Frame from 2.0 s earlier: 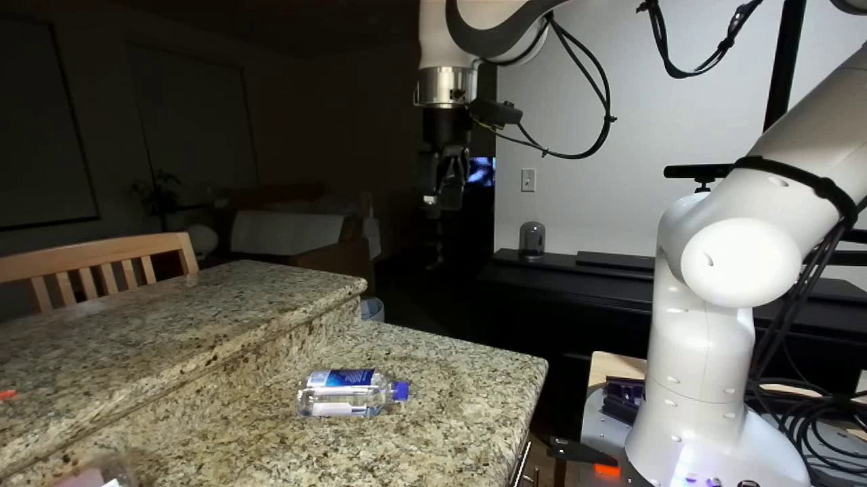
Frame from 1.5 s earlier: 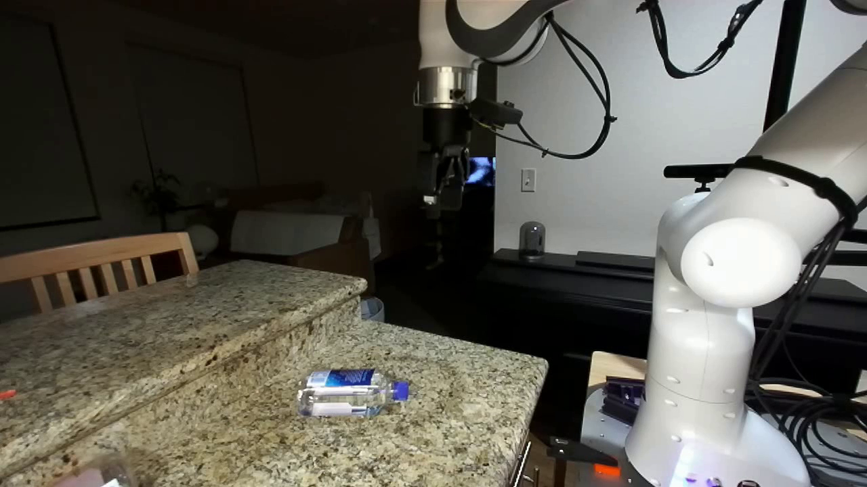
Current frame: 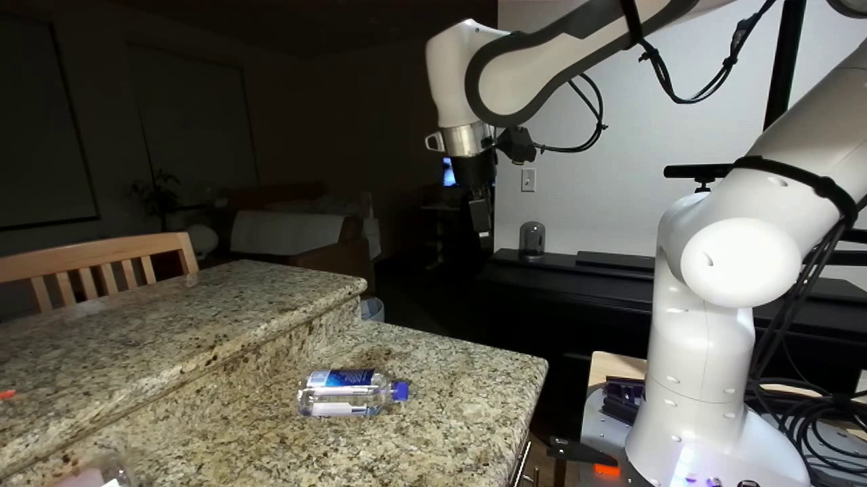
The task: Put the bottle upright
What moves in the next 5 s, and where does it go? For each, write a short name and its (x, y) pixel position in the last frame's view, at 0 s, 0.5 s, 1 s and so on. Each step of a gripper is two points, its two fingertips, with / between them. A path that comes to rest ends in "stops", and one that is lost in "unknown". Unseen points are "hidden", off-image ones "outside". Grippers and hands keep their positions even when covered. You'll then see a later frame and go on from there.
gripper: (486, 224)/(486, 246) (485, 220)/(489, 242) (485, 220)/(489, 242) (485, 220)/(489, 242) (472, 243)/(475, 264) (439, 273)/(440, 296) (422, 296)/(423, 320) (415, 305)/(414, 327) (405, 343)/(401, 366) (409, 368)/(404, 390) (405, 380)/(398, 406)

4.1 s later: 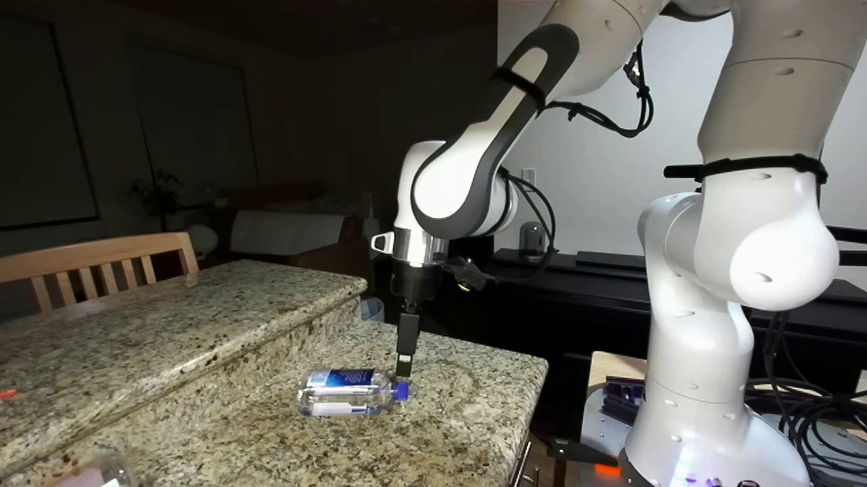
clear water bottle with blue cap: (351, 392) (351, 392) (351, 392) (348, 392) (342, 392) (337, 391) (327, 386) (309, 381) (293, 377) (290, 372) (279, 366)
gripper: (406, 352)/(403, 375) (408, 372)/(403, 395) (402, 380)/(395, 407) (388, 388)/(383, 404) (388, 392)/(384, 403) (383, 388)/(381, 400) (375, 378)/(374, 389) (353, 356)/(351, 366) (332, 345)/(329, 354) (333, 341)/(327, 350) (316, 337)/(309, 346)

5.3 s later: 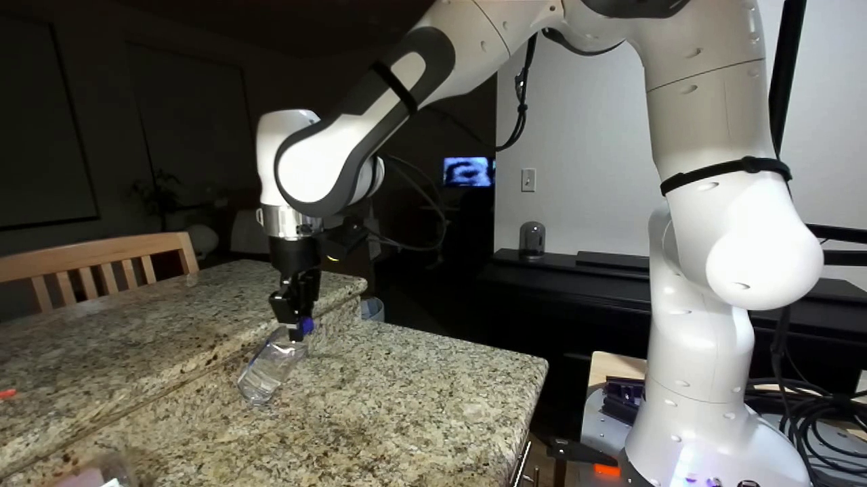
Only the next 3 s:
gripper: (305, 330)/(297, 339) (283, 320)/(273, 329) (264, 313)/(253, 321) (260, 311)/(247, 320) (263, 279)/(233, 297) (270, 263)/(236, 282) (313, 265)/(285, 277)

